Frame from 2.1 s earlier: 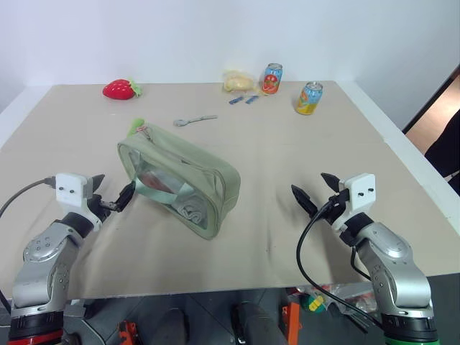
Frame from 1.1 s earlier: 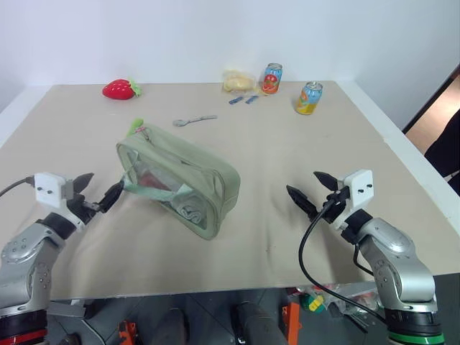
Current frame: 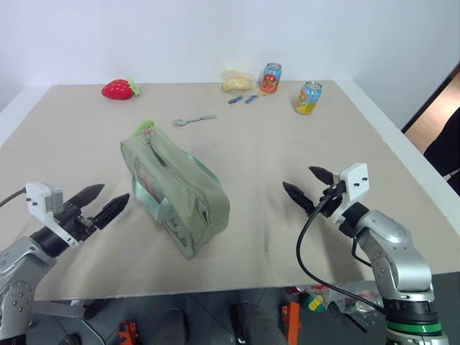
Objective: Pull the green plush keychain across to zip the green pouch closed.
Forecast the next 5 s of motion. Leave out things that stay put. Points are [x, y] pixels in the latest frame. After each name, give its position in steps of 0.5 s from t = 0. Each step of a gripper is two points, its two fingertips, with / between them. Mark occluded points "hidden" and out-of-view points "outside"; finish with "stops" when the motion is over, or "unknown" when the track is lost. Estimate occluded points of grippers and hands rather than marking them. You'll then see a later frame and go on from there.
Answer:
green pouch: [178, 190] [178, 190] [178, 190] [178, 191] [180, 190] [198, 180] [230, 163] stops
green plush keychain: [144, 129] [144, 129] [144, 129] [144, 129] [145, 130] [150, 135] [167, 138] stops
left gripper: [105, 184]/[130, 193] [122, 186]/[143, 208] [138, 181]/[156, 213] [147, 177]/[164, 211] [150, 172]/[167, 206] [164, 176]/[179, 210] [179, 179]/[193, 213] [184, 177]/[199, 210] [187, 175]/[201, 208] [196, 180]/[208, 217] [191, 184]/[203, 220]
right gripper: [308, 167]/[282, 181] [301, 156]/[278, 176] [271, 157]/[255, 189] [232, 182]/[218, 209] [226, 189]/[216, 201] [250, 168]/[244, 177] [286, 130]/[285, 145] [305, 116]/[291, 139] [286, 152]/[274, 176] [281, 149]/[270, 171] [285, 148]/[275, 166]

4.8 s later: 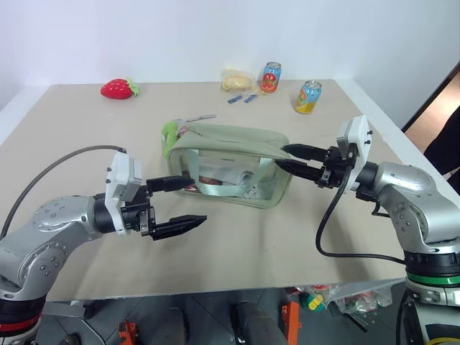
green plush keychain: [170, 137] [170, 137] [170, 137] [168, 137] [164, 142] [167, 143] [171, 141] [172, 138] [174, 130] [177, 121] [189, 106]
left gripper: [195, 180]/[208, 217] [185, 188]/[197, 224] [185, 188]/[197, 223] [184, 183]/[198, 216] [184, 185]/[198, 217] [185, 185]/[198, 218] [147, 156]/[168, 175] [159, 144]/[172, 146] [170, 133]/[175, 133] [172, 122]/[176, 122] [184, 106]/[186, 107]
right gripper: [281, 147]/[274, 161] [292, 149]/[277, 174] [282, 150]/[272, 167] [274, 162]/[270, 167] [276, 157]/[272, 165] [277, 170]/[272, 178] [278, 164]/[275, 171] stops

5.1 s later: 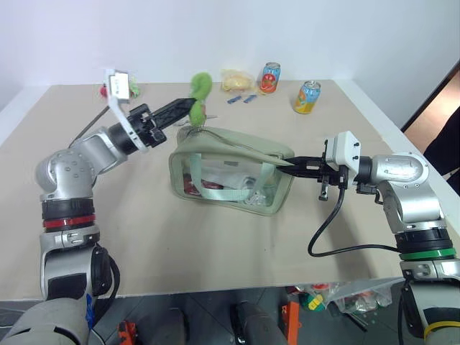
green pouch: [231, 171] [231, 171] [231, 171] [232, 171] [233, 171] [236, 172] [241, 172] [241, 172] [243, 165] [244, 156] [249, 155]
green plush keychain: [200, 99] [222, 130] [216, 129] [216, 127] [217, 125] [218, 127] [223, 129] [221, 130] [223, 127] [226, 119] [229, 124]
left gripper: [195, 98]/[196, 101] [214, 130]/[218, 134] [198, 133]/[209, 145] [184, 142]/[195, 153] [179, 150]/[184, 155] [182, 156]/[185, 159] [187, 159]/[190, 162] [187, 159]/[190, 162] [189, 152]/[192, 156] [191, 144]/[194, 148] [196, 144]/[199, 147]
right gripper: [280, 161]/[276, 168] [279, 161]/[276, 168] [279, 160]/[275, 167] [279, 159]/[276, 166] [282, 152]/[278, 162] [295, 116]/[289, 143] [247, 98]/[235, 113] [225, 114]/[216, 129] [227, 118]/[221, 131] [233, 111]/[227, 121] [236, 118]/[231, 127]

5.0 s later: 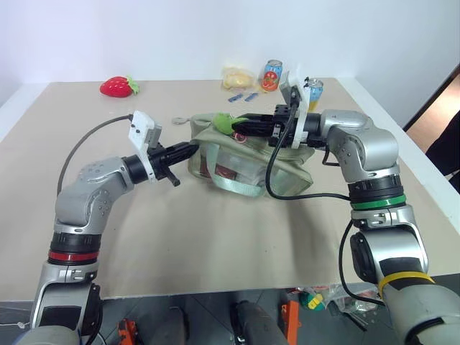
green pouch: [249, 155] [252, 162] stops
green plush keychain: [229, 124] [232, 129] [230, 129] [231, 124] [236, 113] [251, 98] [272, 96] [292, 101] [313, 105] [320, 121] [317, 139]
left gripper: [196, 144]/[199, 147] [204, 155]/[207, 158] [203, 160]/[206, 162] [202, 162]/[205, 164] [202, 156]/[205, 159] stops
right gripper: [236, 118]/[231, 127] [235, 117]/[229, 134] [234, 119]/[228, 133] [237, 116]/[232, 125] [243, 107]/[239, 115] [258, 93]/[253, 101] [279, 92]/[274, 99] [298, 96]/[293, 103] [319, 101]/[314, 108] [326, 117]/[321, 124] [318, 139]/[314, 145]

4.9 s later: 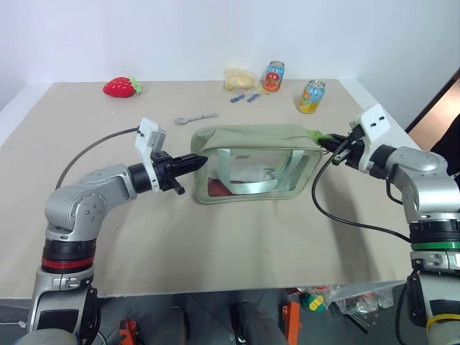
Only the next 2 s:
green plush keychain: [317, 139] hidden hidden hidden [301, 191]
left gripper: [205, 156]/[208, 158] [206, 156]/[208, 158] [206, 156]/[209, 158] [190, 140]/[203, 147] [174, 123]/[196, 135]
right gripper: [321, 135]/[316, 141] [307, 155]/[303, 160] [307, 156]/[303, 162] [330, 130]/[315, 141] [353, 105]/[327, 120]

